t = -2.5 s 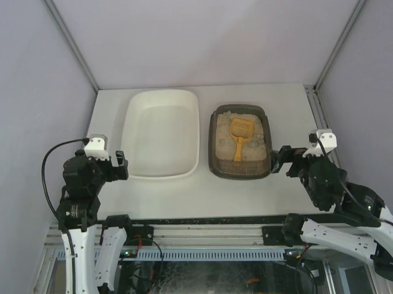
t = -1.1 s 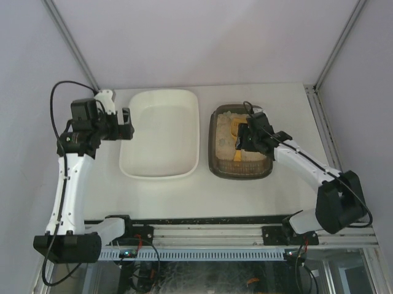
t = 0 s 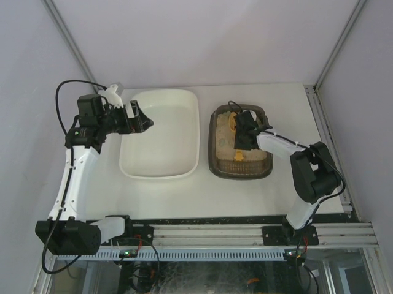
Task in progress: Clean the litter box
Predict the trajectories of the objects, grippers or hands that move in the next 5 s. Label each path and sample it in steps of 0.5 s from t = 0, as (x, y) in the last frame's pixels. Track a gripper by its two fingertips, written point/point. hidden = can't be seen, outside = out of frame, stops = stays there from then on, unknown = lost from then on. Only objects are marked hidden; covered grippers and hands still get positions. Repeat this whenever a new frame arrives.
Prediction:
yellow slotted litter scoop: (239, 132) (237, 137) (234, 146) (232, 149) (229, 150) (230, 149) (231, 143) (235, 138) (245, 144) (239, 147) (237, 147)
robot's left gripper: (135, 123)/(153, 122) (172, 114)/(184, 113) (212, 128)/(222, 128) (218, 139)/(228, 141) (227, 143)/(227, 143) (222, 143)/(222, 143) (221, 134)/(221, 134) (204, 138)/(217, 134) (191, 148)/(207, 137) (196, 152)/(211, 140) (192, 146)/(206, 133)
robot's right gripper: (238, 147)/(241, 147) (235, 145)/(238, 145) (235, 162)/(238, 162) (236, 164)/(239, 164) (234, 166)/(234, 166) (230, 170)/(247, 170) (227, 165)/(237, 165) (236, 164)/(237, 165) (241, 164)/(243, 164) (242, 165)/(244, 165) (238, 164)/(239, 164)

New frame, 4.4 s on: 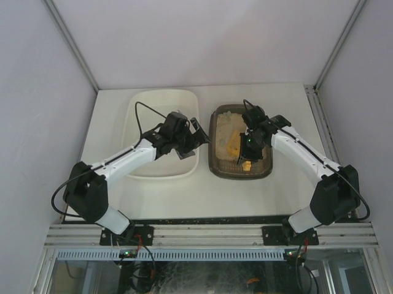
yellow slotted litter scoop: (239, 146) (238, 148) (232, 142) (236, 139) (241, 146) (247, 143) (245, 145) (244, 145) (243, 143) (200, 136) (187, 155)
grey-green litter clump: (222, 142) (222, 142) (221, 140) (228, 136) (232, 140) (241, 135) (239, 140) (247, 137) (237, 139) (193, 135) hidden
robot's left gripper: (195, 153)/(211, 141) (194, 147)/(209, 135) (181, 138)/(194, 125) (155, 118)/(169, 107) (123, 130)/(143, 123) (117, 144)/(137, 137) (118, 146)/(138, 139) (117, 145)/(137, 138) (110, 144)/(132, 140) (89, 143)/(110, 137) (96, 146)/(116, 141)
robot's right gripper: (241, 165)/(242, 165) (239, 165)/(241, 166) (228, 158)/(230, 159) (234, 157)/(236, 157) (238, 164)/(239, 165) (241, 162)/(241, 163) (237, 164)/(238, 164) (238, 164)/(238, 164) (238, 166)/(238, 166) (207, 161)/(208, 161) (200, 176)/(202, 175)

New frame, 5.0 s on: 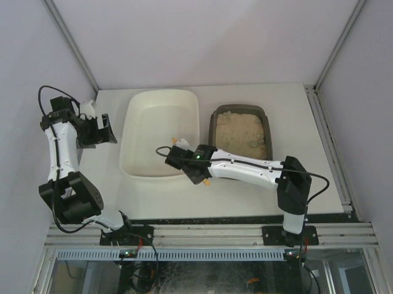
yellow slotted litter scoop: (186, 157) (209, 152) (236, 147) (251, 144) (246, 145) (246, 146) (249, 144) (248, 142) (247, 142) (243, 141) (240, 141)
grey-green litter clump: (254, 145) hidden hidden hidden hidden hidden hidden hidden hidden hidden (232, 135)
robot's left gripper: (97, 146)/(116, 141) (101, 146)/(120, 143) (107, 138)/(125, 131) (111, 140)/(129, 130) (113, 140)/(130, 131) (116, 143)/(133, 134) (117, 144)/(133, 134) (118, 145)/(134, 136) (120, 145)/(136, 136) (123, 147)/(139, 138) (128, 149)/(144, 142)
robot's right gripper: (201, 176)/(202, 175) (205, 167)/(206, 166) (251, 156)/(253, 156) (265, 166)/(266, 166) (262, 164)/(264, 164) (257, 167)/(258, 166) (253, 168)/(254, 168) (243, 162)/(245, 162) (242, 160)/(244, 160) (235, 160)/(236, 160) (233, 163)/(235, 164)

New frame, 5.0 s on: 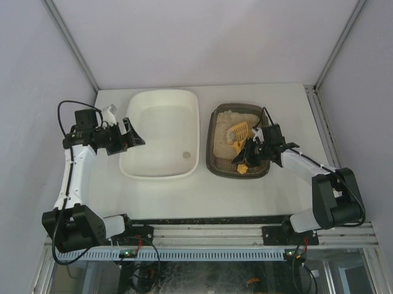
yellow slotted litter scoop: (239, 141) (241, 145) (238, 145) (243, 144) (247, 143) (245, 136) (219, 138) (188, 152) (182, 151) (200, 140) (243, 139)
grey-green litter clump: (232, 135) (233, 139) (232, 140) (240, 140) (249, 141) (249, 133) hidden hidden hidden hidden (177, 160)
robot's left gripper: (128, 149)/(144, 142) (132, 164)/(149, 163) (127, 165)/(146, 167) (127, 165)/(146, 166) (127, 165)/(146, 166) (114, 154)/(134, 154) (117, 153)/(136, 152) (115, 155)/(135, 154) (114, 154)/(134, 153) (116, 144)/(136, 146) (172, 93)/(187, 103)
robot's right gripper: (233, 163)/(234, 164) (233, 167)/(234, 167) (230, 166)/(230, 166) (234, 165)/(235, 165) (241, 163)/(242, 164) (237, 162)/(238, 163) (211, 155)/(213, 155) (193, 173)/(195, 172) (202, 168)/(203, 167) (219, 157)/(220, 156) (239, 165)/(241, 165)

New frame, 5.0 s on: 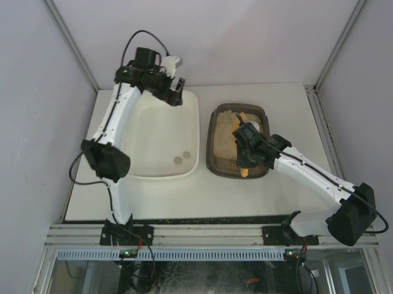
yellow slotted litter scoop: (243, 138) (243, 148) (249, 154) (254, 151) (248, 148) (241, 151) (237, 156) (231, 152) (227, 148) (224, 147) (222, 147)
dark litter box with sand: (238, 141) (238, 141) (238, 141) (236, 143) (231, 152) (237, 159) stops
knobbly grey-green litter clump: (227, 114) (227, 114) (227, 114) (224, 116) (209, 127) (214, 134) stops
robot's left gripper: (167, 94)/(182, 104) (210, 107)/(221, 120) (211, 112)/(219, 117) (210, 121)/(217, 122) (199, 136)/(205, 135) (209, 129)/(225, 130) (209, 114)/(224, 114) (214, 127)/(226, 126) (214, 126)/(226, 125) (215, 125)/(227, 122) (214, 124)/(225, 121)
robot's right gripper: (239, 165)/(241, 165) (240, 174)/(242, 174) (243, 177)/(245, 178) (246, 174)/(248, 175) (243, 172)/(244, 173) (237, 175)/(238, 175) (230, 177)/(232, 177) (219, 171)/(221, 172) (214, 163)/(215, 164) (210, 162)/(211, 163) (210, 165)/(210, 166)

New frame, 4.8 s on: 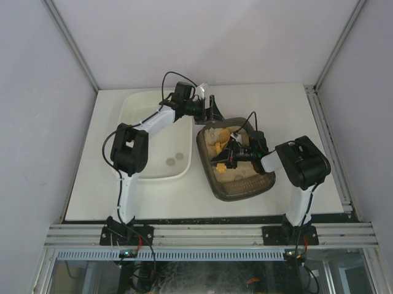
yellow slotted litter scoop: (222, 146) (222, 149) (226, 152) (233, 155) (239, 153) (235, 157) (233, 156) (231, 153) (231, 150) (219, 150) (195, 152)
knobbly grey-green litter clump: (211, 133) (212, 139) (217, 144) (225, 147) (232, 144) (230, 151) (227, 150) (225, 148) (226, 146) hidden hidden
robot's left gripper: (214, 124)/(225, 121) (214, 124)/(225, 121) (212, 125)/(223, 122) (207, 126)/(219, 124) (179, 119)/(193, 120) (148, 144)/(165, 151) (132, 148)/(152, 156) (129, 151)/(149, 157) (128, 149)/(148, 155) (122, 149)/(143, 153) (101, 143)/(119, 139)
robot's right gripper: (210, 162)/(210, 163) (212, 168)/(213, 168) (220, 174)/(220, 174) (226, 180)/(227, 181) (229, 181)/(230, 181) (228, 179)/(229, 180) (224, 179)/(225, 180) (220, 180)/(220, 180) (219, 177)/(219, 178) (216, 173)/(216, 174) (186, 163)/(188, 163)

